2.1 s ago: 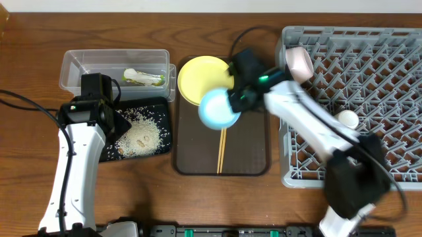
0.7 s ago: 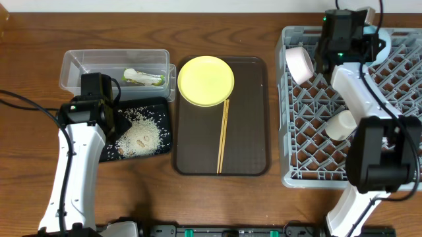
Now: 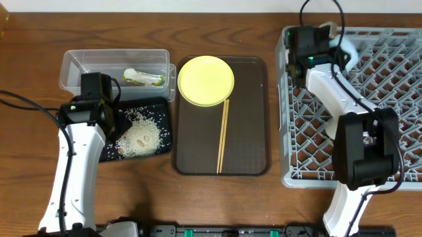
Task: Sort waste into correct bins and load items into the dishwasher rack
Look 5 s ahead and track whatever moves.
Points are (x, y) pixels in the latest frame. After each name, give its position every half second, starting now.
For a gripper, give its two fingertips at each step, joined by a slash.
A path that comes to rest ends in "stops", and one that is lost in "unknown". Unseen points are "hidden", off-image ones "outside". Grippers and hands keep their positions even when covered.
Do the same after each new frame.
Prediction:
light blue bowl: (344, 54) hidden hidden (332, 69) stops
wooden chopstick: (224, 136) (224, 136) (224, 136) (224, 136) (229, 137) (238, 137) (241, 137) (246, 136) (247, 136) (261, 115) (293, 118)
robot's right gripper: (343, 60)/(348, 59) (313, 55)/(331, 57) (234, 98)/(251, 94) (221, 131)/(235, 130) (227, 134)/(241, 134) (238, 138)/(238, 138) (242, 139)/(242, 139) (245, 138)/(251, 138) (247, 138)/(247, 138) (264, 114)/(264, 114) (293, 117)/(293, 117)

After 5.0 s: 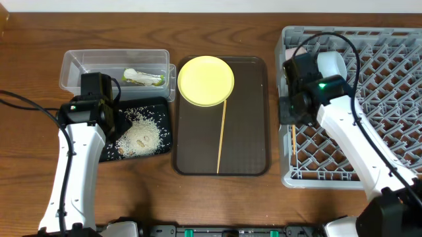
wooden chopstick: (222, 136) (222, 136) (222, 136) (222, 136) (228, 133) (244, 126) (276, 117) (300, 114) (297, 121) stops
yellow plate: (206, 81) (206, 81) (206, 81) (206, 81) (206, 81) (206, 81) (206, 81) (206, 81) (206, 81) (206, 81) (216, 84)
robot's right gripper: (293, 117)/(293, 117) (293, 120)/(300, 120) (253, 95)/(267, 93) (216, 128)/(231, 124) (228, 136)/(231, 135) (243, 132)/(243, 132) (282, 103)/(282, 103) (298, 114)/(301, 114) (287, 97)/(299, 97) (233, 80)/(248, 76) (225, 94)/(238, 93)

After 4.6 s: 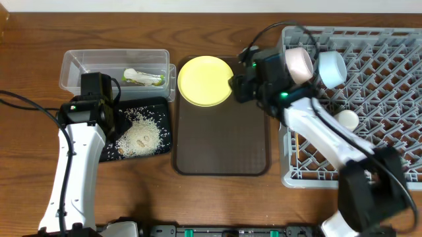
yellow plate: (206, 81) (219, 85) (232, 88) (245, 92) (299, 96) (335, 100) (328, 109) (324, 113) stops
robot's left gripper: (98, 146)/(118, 127) (98, 146)/(118, 127) (98, 146)/(118, 127) (98, 146)/(118, 127) (98, 146)/(118, 127) (99, 145)/(119, 127) (100, 143)/(120, 125) (122, 124)/(149, 116) (121, 142)/(145, 136) (105, 150)/(140, 142) (106, 154)/(141, 146)
robot's right gripper: (229, 83)/(243, 79) (226, 94)/(238, 93) (248, 98)/(248, 98) (277, 82)/(277, 82) (373, 79)/(373, 79) (372, 91)/(372, 91) (328, 93)/(353, 92) (323, 94)/(358, 100) (322, 117)/(357, 122) (326, 139)/(364, 144) (322, 152)/(359, 158)

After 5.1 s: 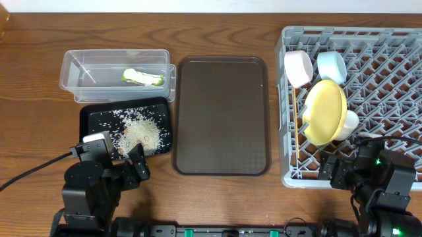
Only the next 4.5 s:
robot's left gripper: (106, 154)/(141, 146) (106, 155)/(141, 146) (106, 155)/(141, 146) (106, 155)/(141, 146) (106, 155)/(141, 146) (106, 157)/(141, 149) (115, 145)/(146, 139) (119, 136)/(150, 133) stops
robot's right gripper: (322, 152)/(359, 158) (317, 142)/(356, 141) (313, 132)/(351, 129) (309, 135)/(346, 133) stops

